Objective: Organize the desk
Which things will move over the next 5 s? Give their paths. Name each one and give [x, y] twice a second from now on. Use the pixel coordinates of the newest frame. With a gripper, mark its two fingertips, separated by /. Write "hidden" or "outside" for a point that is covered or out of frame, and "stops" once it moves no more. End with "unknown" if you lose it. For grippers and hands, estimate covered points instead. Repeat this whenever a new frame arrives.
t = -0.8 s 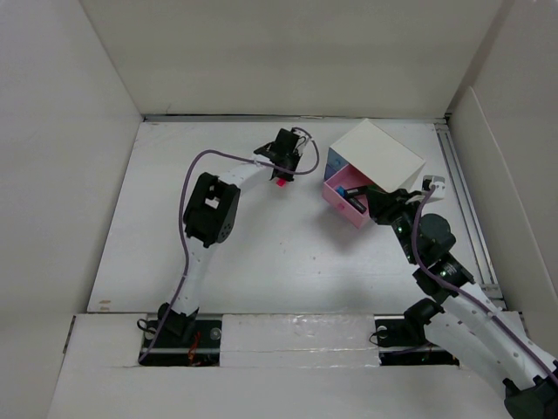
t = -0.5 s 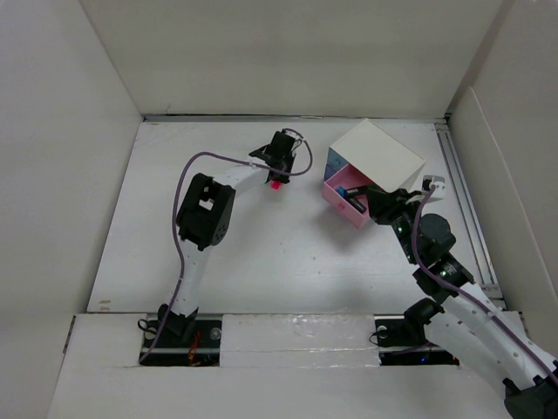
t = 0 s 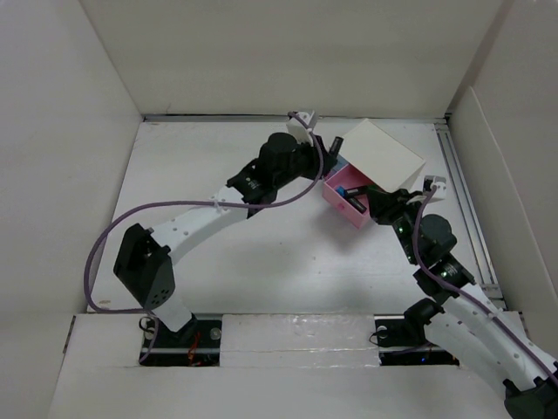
pink-capped highlighter: [333, 153] [354, 178] [365, 197] [367, 203] [367, 206] [367, 206] hidden hidden hidden hidden hidden
pink drawer: [350, 196] [350, 196] [350, 196] [350, 196] [351, 196] [353, 195] [359, 191] [363, 186] [365, 183] stops
robot's left gripper: [328, 158]/[334, 159] [355, 184]/[361, 183] [354, 181]/[365, 178] [353, 173]/[355, 173] [337, 208]/[339, 209] [343, 213]/[345, 214] [354, 205]/[357, 206] [365, 195]/[367, 195] [368, 187]/[370, 188] [353, 191]/[372, 196] [301, 183]/[325, 186]
robot's right gripper: [367, 189]/[373, 189] [371, 188]/[376, 188] [371, 188]/[376, 188] [370, 188]/[375, 189] [371, 189]/[371, 189] [371, 189]/[371, 189] [370, 189]/[370, 189] [377, 188]/[377, 188] [382, 189]/[382, 189] [383, 189]/[383, 189] [379, 189]/[389, 190]

